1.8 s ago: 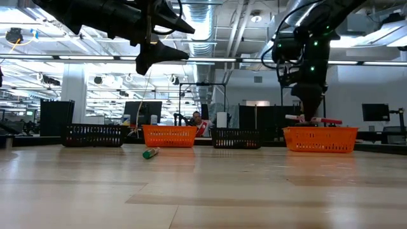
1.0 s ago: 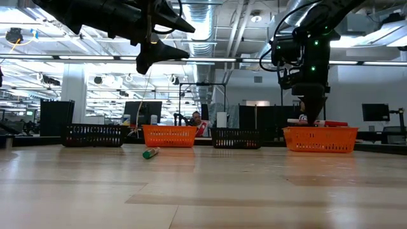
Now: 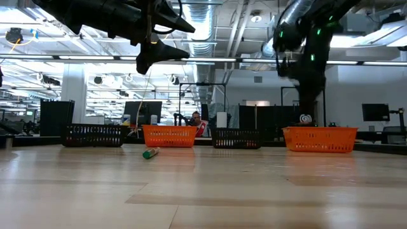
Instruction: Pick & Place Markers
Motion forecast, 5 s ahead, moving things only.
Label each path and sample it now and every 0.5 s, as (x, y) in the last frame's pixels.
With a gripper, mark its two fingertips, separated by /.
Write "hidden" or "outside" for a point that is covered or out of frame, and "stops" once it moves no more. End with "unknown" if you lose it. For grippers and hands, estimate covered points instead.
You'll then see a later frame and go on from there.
robot's left gripper: (189, 54)/(194, 31) (189, 54)/(194, 31) (174, 82)/(183, 59) (174, 82)/(185, 61) (171, 83)/(186, 64) (145, 122)/(168, 109) (140, 128)/(165, 116) (137, 154)/(165, 145) (135, 160)/(164, 151) (138, 159)/(165, 150) (136, 160)/(156, 154)
robot's right gripper: (305, 117)/(306, 116) (298, 40)/(299, 44) (319, 19)/(319, 26) (321, 22)/(320, 28) stops

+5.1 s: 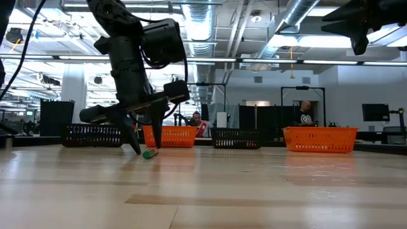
green-capped marker: (151, 153) (146, 153) (136, 152) (151, 142) (206, 103) (231, 67) (236, 55) stops
robot's left gripper: (135, 162)/(153, 157) (130, 164)/(145, 162) (133, 163)/(136, 163) (150, 143)/(154, 142) (208, 106)/(211, 103) (230, 70)/(232, 66) (233, 59)/(235, 55) (234, 58)/(235, 54) (234, 57)/(235, 53) (234, 55)/(235, 51) (233, 61)/(236, 49)
robot's right gripper: (321, 23)/(320, 29) (321, 23)/(320, 29) (321, 23)/(320, 29) (321, 20)/(321, 27) (312, 34)/(311, 42) (280, 40)/(279, 59) (256, 42)/(256, 65) (235, 40)/(235, 63) (230, 44)/(230, 60) (231, 55)/(231, 56) (231, 56)/(231, 58)

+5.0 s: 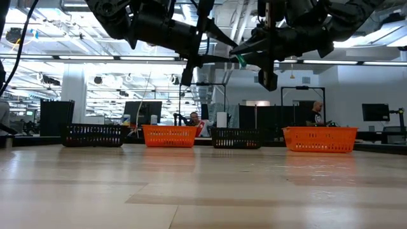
green-capped marker: (238, 56) (240, 60) (260, 72) (291, 90) (308, 104) hidden hidden hidden hidden hidden hidden
robot's left gripper: (233, 61)/(236, 49) (233, 65)/(239, 43) (222, 86)/(229, 65) (203, 54)/(208, 33) (194, 49)/(198, 28) (194, 48)/(198, 28) (194, 48)/(198, 28) (194, 48)/(198, 28) (182, 45)/(185, 25) (139, 26)/(132, 3) (126, 28)/(115, 6)
robot's right gripper: (231, 56)/(231, 58) (234, 64)/(234, 66) (248, 70)/(248, 71) (291, 99)/(292, 99) (307, 107)/(307, 107) (320, 129)/(320, 129) (325, 138)/(325, 137) (314, 116)/(314, 115) (321, 54)/(321, 55) (373, 19)/(373, 22) (347, 42)/(346, 45)

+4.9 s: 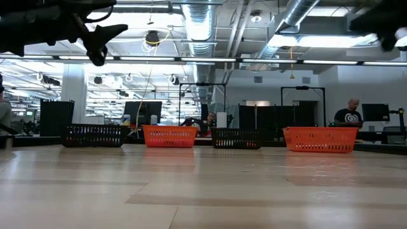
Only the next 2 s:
robot's left gripper: (128, 26)/(117, 4) (124, 32)/(113, 11) (124, 31)/(113, 11) (122, 42)/(110, 24) (122, 42)/(111, 24)
robot's right gripper: (349, 26)/(349, 29) (327, 47)/(327, 50) (309, 68)/(309, 71) stops

